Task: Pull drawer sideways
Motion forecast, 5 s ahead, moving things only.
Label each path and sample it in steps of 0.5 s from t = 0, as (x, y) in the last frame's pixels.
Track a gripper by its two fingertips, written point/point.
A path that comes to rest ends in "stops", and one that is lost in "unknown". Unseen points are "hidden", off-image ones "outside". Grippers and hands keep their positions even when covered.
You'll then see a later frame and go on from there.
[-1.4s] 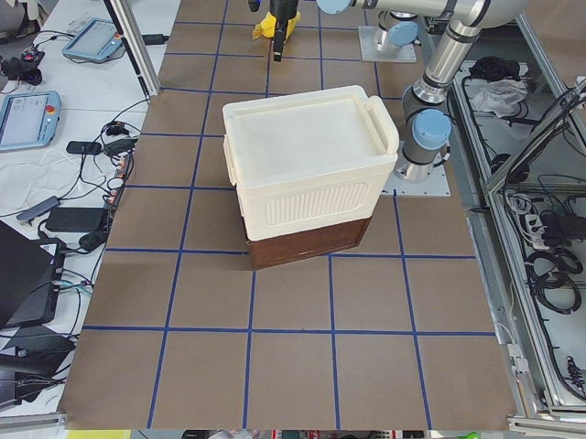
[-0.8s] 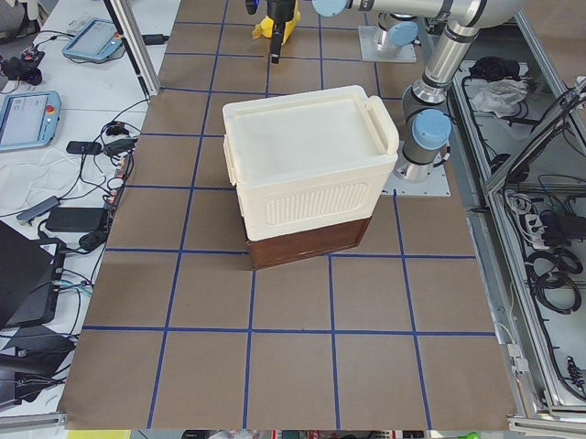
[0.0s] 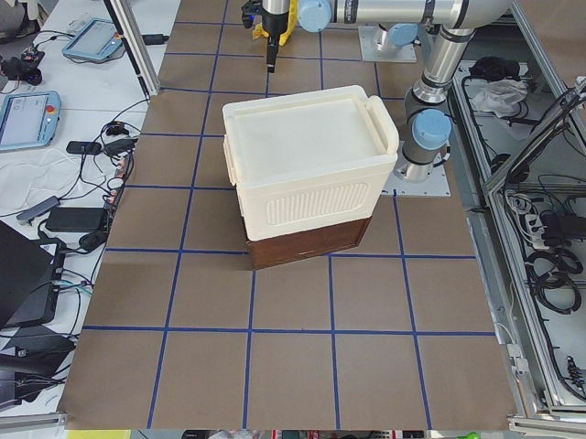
black robot gripper: (271, 72)/(271, 68) (277, 92)/(277, 87) (284, 112)/(283, 107) (290, 132)/(289, 126) (286, 142)/(284, 136) (281, 151)/(279, 145) (280, 152)/(278, 145) (278, 153)/(277, 146) stops

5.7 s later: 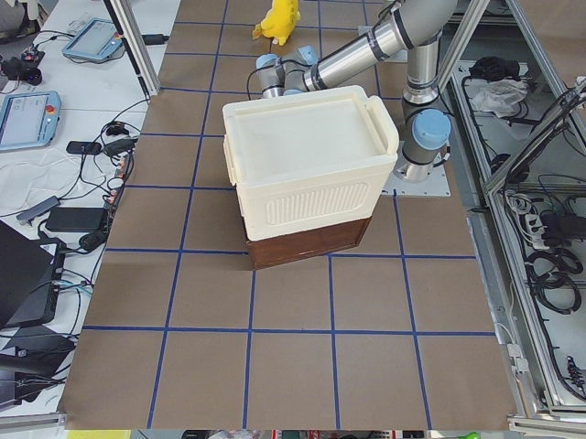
black robot gripper: (276, 154)/(275, 152) (276, 154)/(275, 152) (276, 152)/(275, 151) (276, 151)/(275, 149) (275, 148)/(274, 146) (275, 143)/(274, 142) (274, 139)/(273, 137) (274, 135)/(273, 133) (274, 134)/(273, 130) (274, 132)/(273, 127) (275, 124)/(274, 118)

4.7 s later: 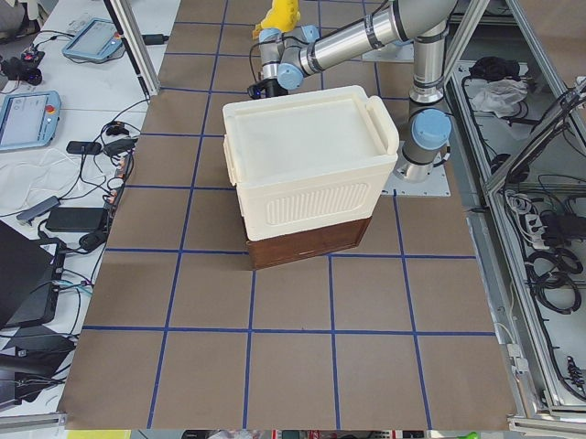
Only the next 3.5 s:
black robot gripper: (274, 132)/(273, 126) (276, 117)/(275, 112) (277, 103)/(276, 98) (280, 85)/(279, 80) (283, 64)/(283, 59) (280, 61)/(280, 56) (277, 63)/(277, 58) (276, 66)/(276, 61)

